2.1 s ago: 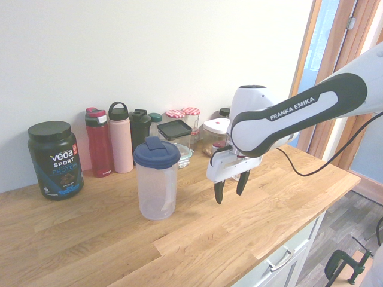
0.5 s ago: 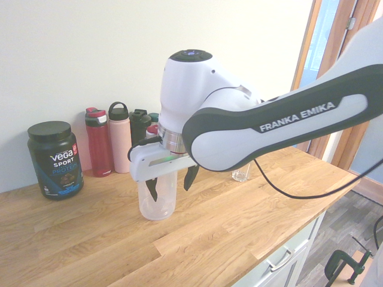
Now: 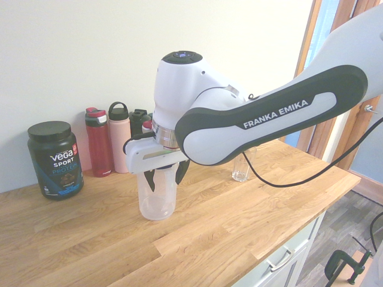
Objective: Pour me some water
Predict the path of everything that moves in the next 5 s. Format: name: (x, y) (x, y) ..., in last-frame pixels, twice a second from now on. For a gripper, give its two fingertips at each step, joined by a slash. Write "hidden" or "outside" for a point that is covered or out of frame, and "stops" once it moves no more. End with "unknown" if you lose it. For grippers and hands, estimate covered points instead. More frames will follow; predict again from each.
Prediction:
clear plastic pitcher with blue lid: (157, 178) (157, 178) (157, 176) (177, 167) (238, 155) (281, 160) (288, 145) (289, 133) (282, 136) (281, 139) (281, 140)
Franka robot gripper: (153, 191)/(178, 184) (160, 191)/(175, 185) (164, 186)/(175, 181) (189, 173)/(199, 167) (259, 154)/(262, 151) (302, 158)/(305, 154) (307, 138)/(309, 135) (306, 122)/(308, 119) (297, 124)/(297, 121) (291, 125)/(293, 122) (291, 126)/(292, 123)

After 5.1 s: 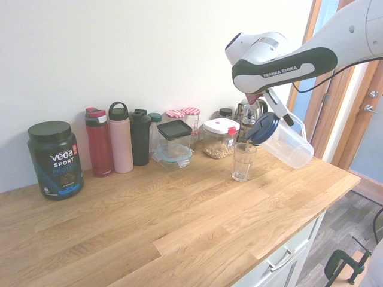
clear plastic pitcher with blue lid: (281, 140) (295, 137) (292, 142) (286, 141) (279, 139) (255, 140) (172, 155) (157, 162) (157, 169) (156, 176) (159, 179)
Franka robot gripper: (291, 126)/(292, 123) (311, 126)/(312, 123) (307, 136)/(309, 133) (301, 139)/(305, 136) (295, 141)/(300, 138) (271, 147)/(278, 143) (184, 164)/(192, 159) (163, 171)/(175, 164) (163, 178)/(175, 170) (163, 184)/(175, 176) (165, 186)/(177, 180)

